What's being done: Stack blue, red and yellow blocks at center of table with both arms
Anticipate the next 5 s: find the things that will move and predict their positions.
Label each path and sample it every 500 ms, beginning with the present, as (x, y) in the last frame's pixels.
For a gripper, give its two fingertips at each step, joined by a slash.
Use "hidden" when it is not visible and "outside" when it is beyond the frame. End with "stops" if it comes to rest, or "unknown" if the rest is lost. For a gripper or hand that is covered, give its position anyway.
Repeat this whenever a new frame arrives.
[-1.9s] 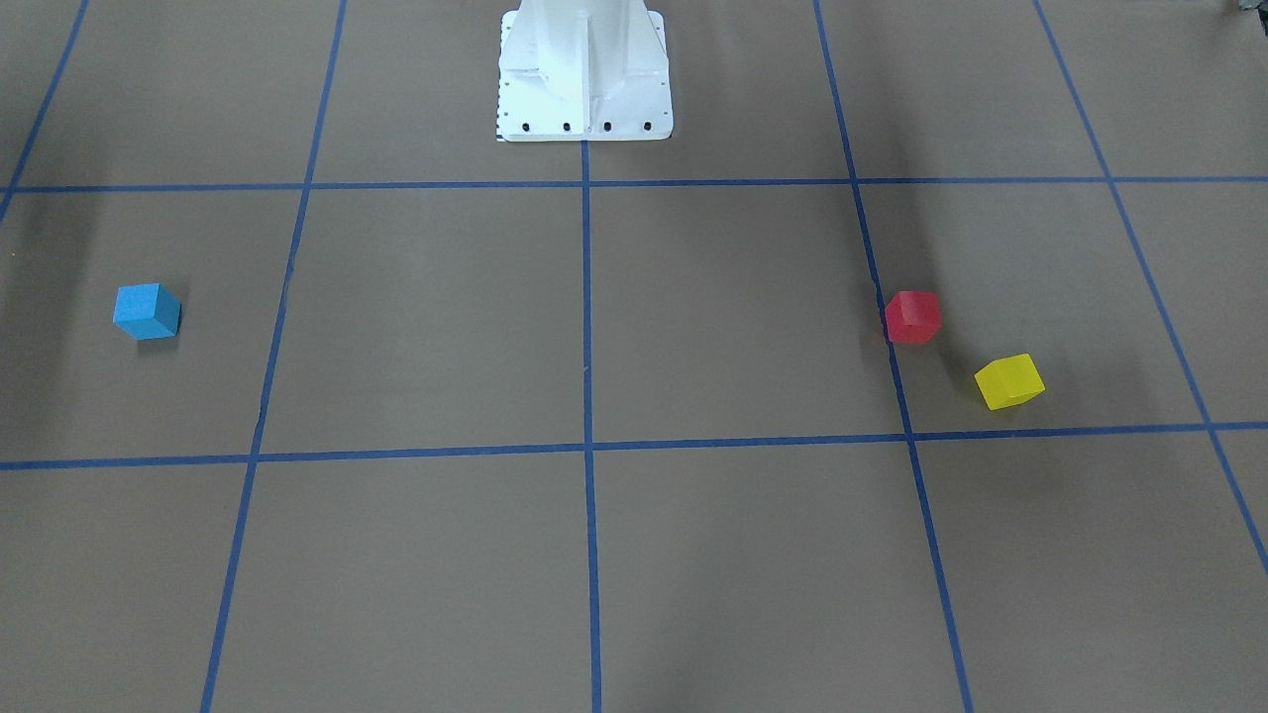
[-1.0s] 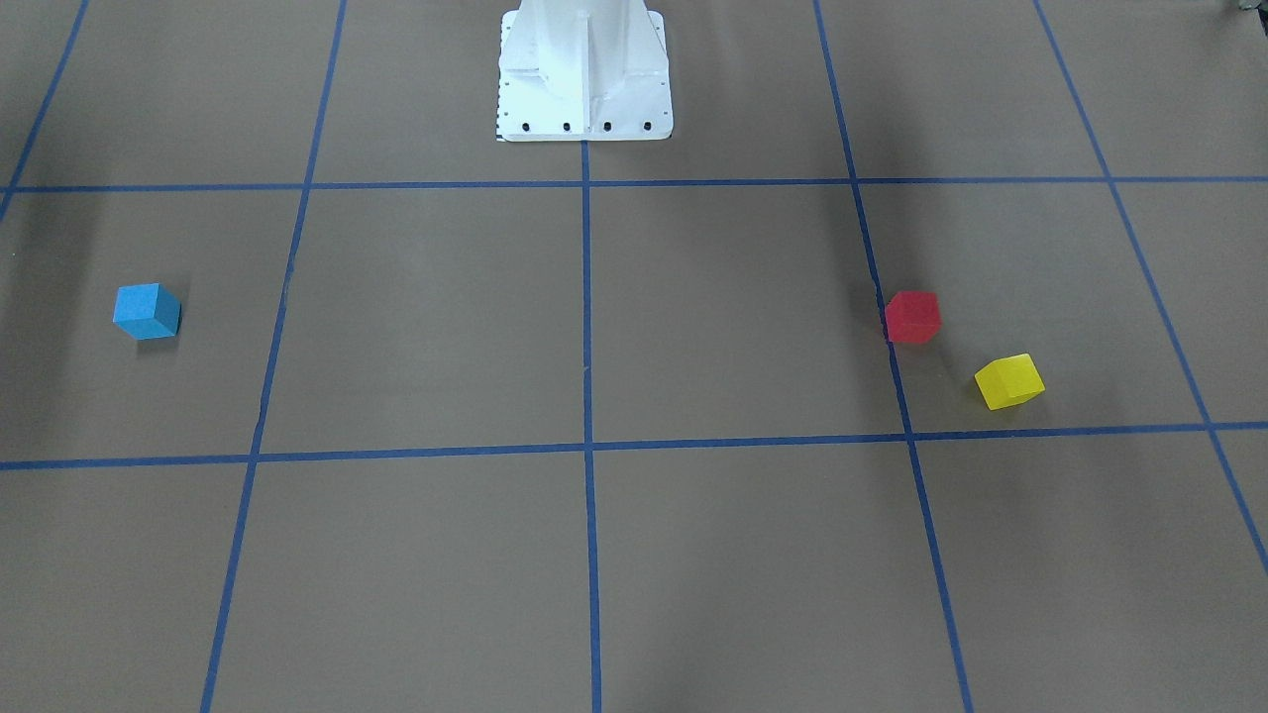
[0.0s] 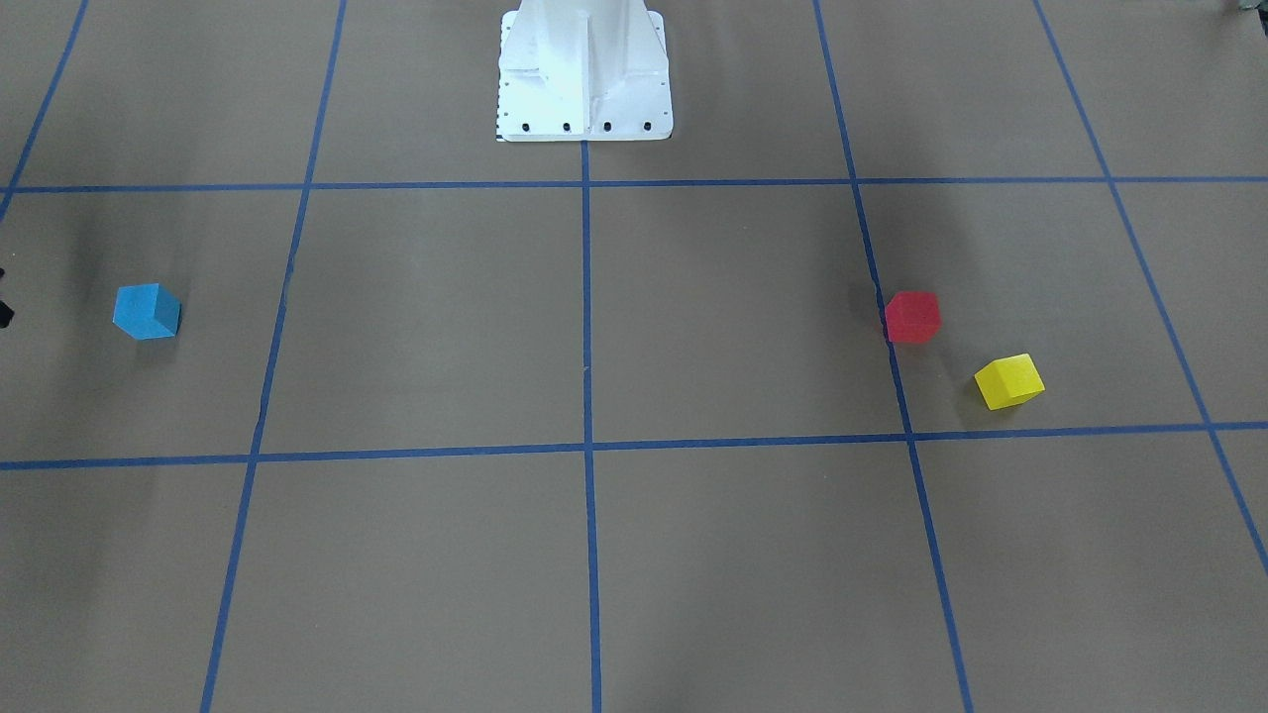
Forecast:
blue block: (147, 311) (147, 311) (147, 311) (147, 311) (181, 315) (362, 338) (543, 360) (569, 348) (592, 337) stops
robot's left gripper: outside outside outside outside outside outside outside outside outside outside outside/(1244, 271)
robot's right gripper: outside (119, 318)/(45, 323) (170, 312)/(97, 316) (173, 303)/(106, 307) (201, 312)/(162, 316) (348, 366)/(305, 367) (556, 361)/(515, 357) (613, 337)/(574, 334) (615, 337)/(572, 335) (612, 356)/(537, 352) (430, 440)/(336, 442)

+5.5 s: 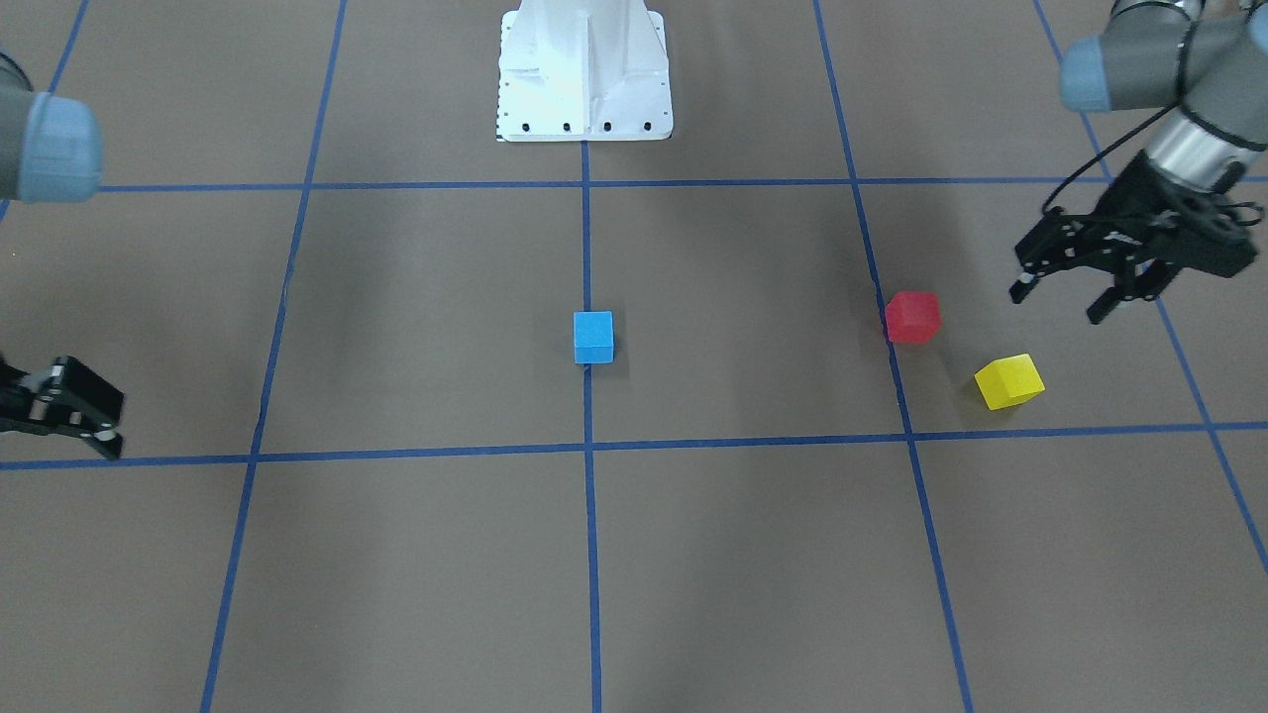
red block: (911, 317) (911, 317) (903, 314) (889, 309) (875, 305) (787, 304) (676, 306) (625, 309) (592, 312) stops
robot's left gripper: (1089, 322)/(1016, 302) (972, 316)/(906, 303) (956, 319)/(891, 307) (938, 323)/(887, 313) (911, 314)/(873, 306) (812, 305)/(769, 299) (673, 309)/(629, 305) (615, 308)/(572, 306) (612, 320)/(570, 317) stops
robot's right gripper: (114, 450)/(1, 473) outside outside outside outside outside outside outside outside stops

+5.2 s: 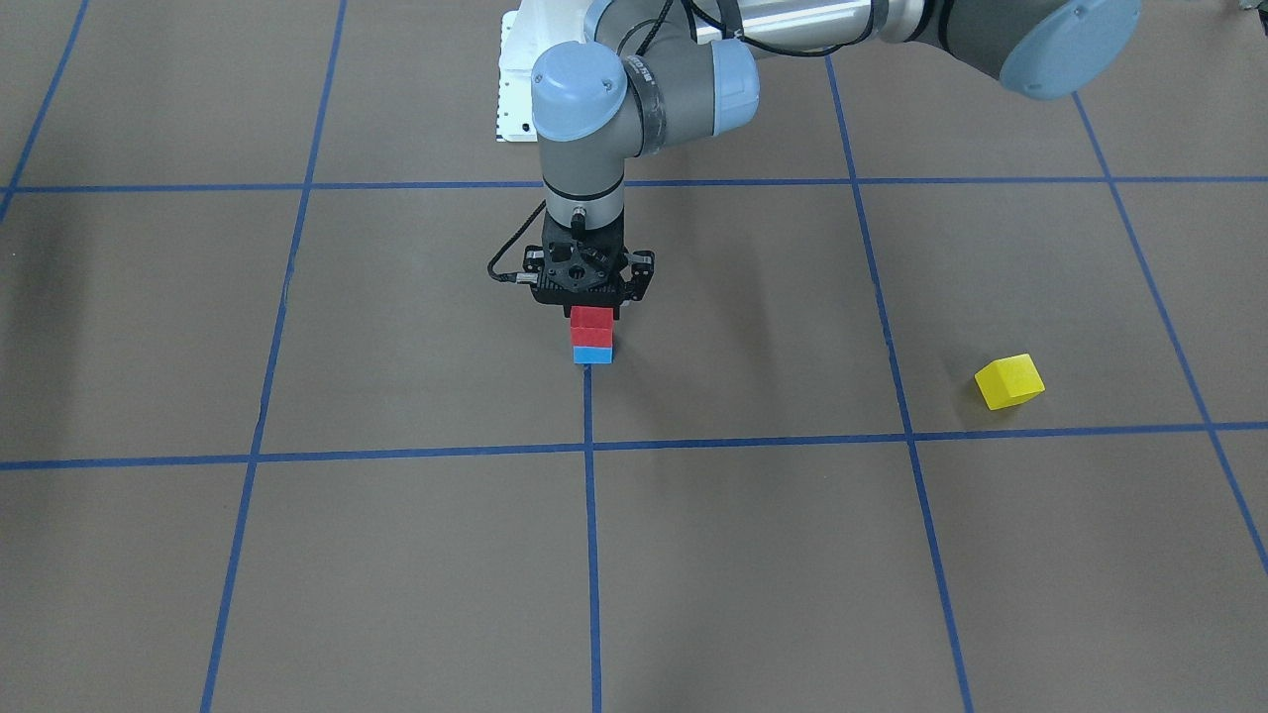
robot's left gripper: (611, 320)/(568, 317) (619, 315)/(558, 311) (715, 301)/(638, 286) (979, 331)/(898, 300) (1077, 347)/(1000, 318) (1084, 367)/(1012, 362) (1059, 364)/(991, 368) (1048, 365)/(980, 369) (1038, 370)/(973, 371) (1034, 379)/(973, 378) (1013, 381)/(974, 378)

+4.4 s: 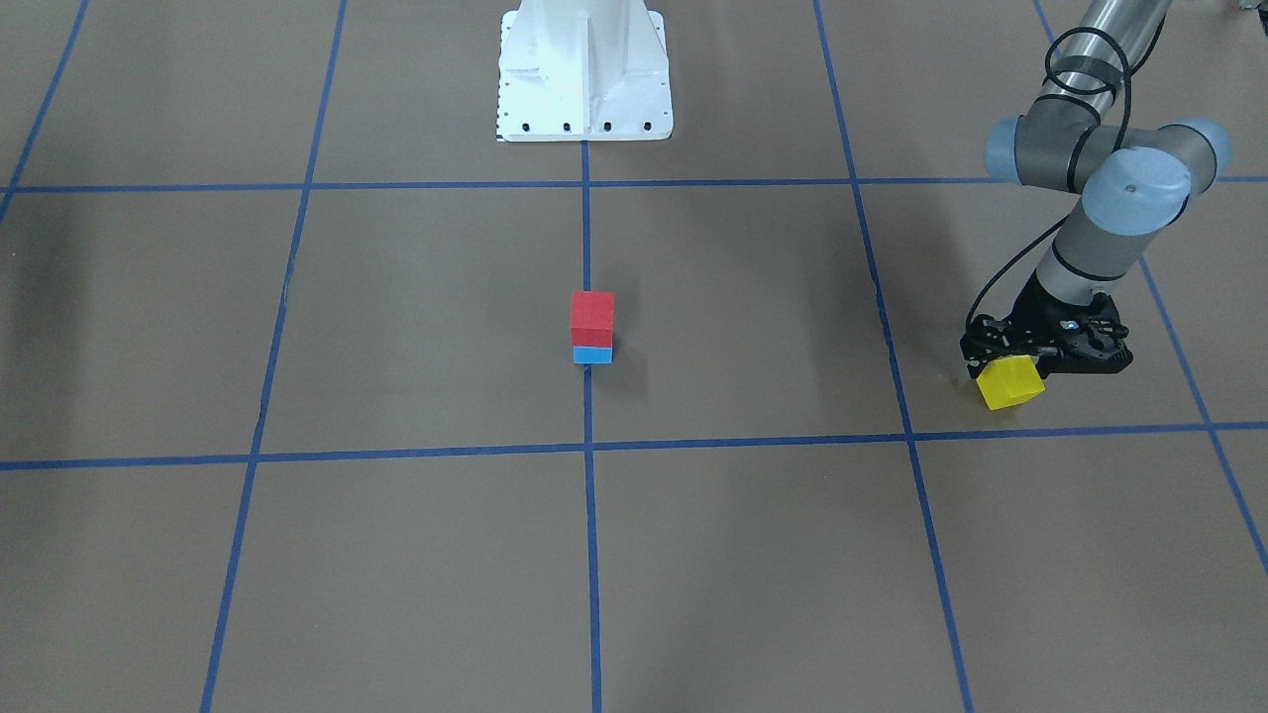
yellow block: (1008, 380) (1002, 383) (986, 383) (863, 351) (674, 282) (634, 279) (611, 283) (587, 287) stops
robot's left gripper: (1036, 377)/(972, 377) (1016, 381)/(977, 379) (991, 388)/(950, 385) (878, 345)/(830, 342) (694, 278)/(648, 275) (632, 278)/(587, 276) (612, 280)/(568, 277) (607, 287)/(564, 283) stops

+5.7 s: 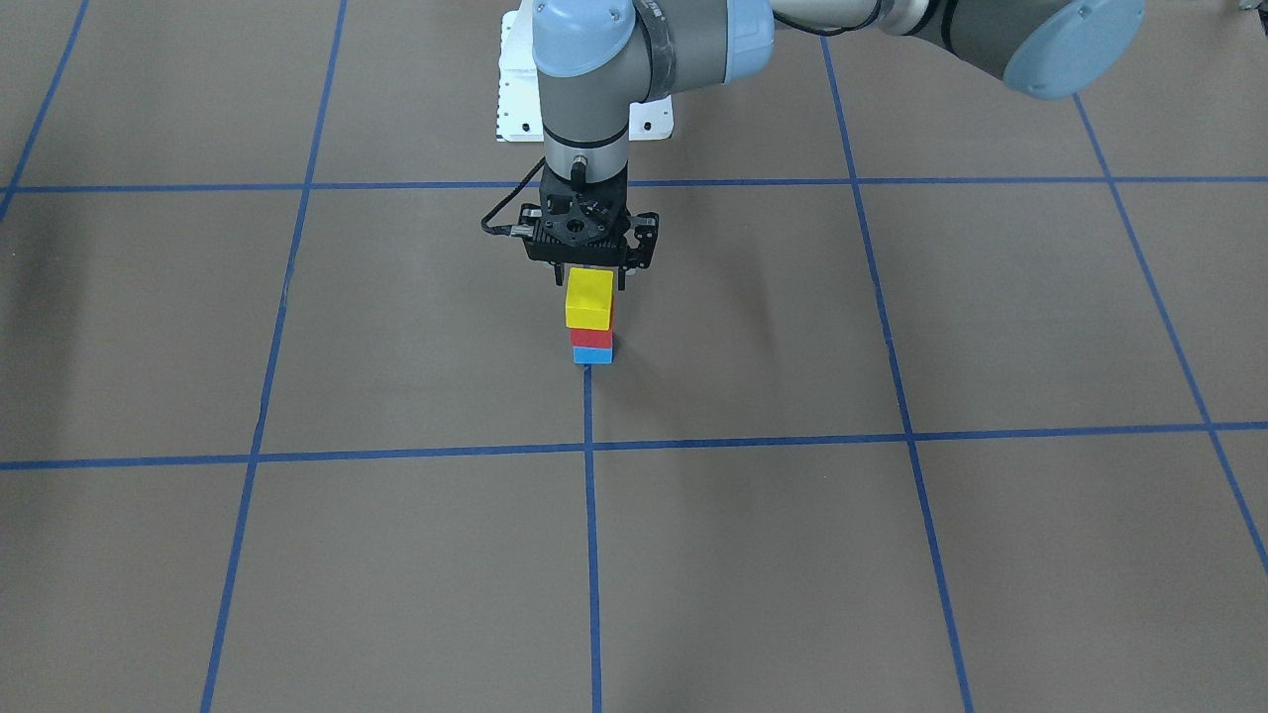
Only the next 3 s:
robot's left gripper: (617, 290)/(560, 285) (704, 283)/(623, 273) (1015, 295)/(920, 275) outside/(1221, 274) outside outside outside

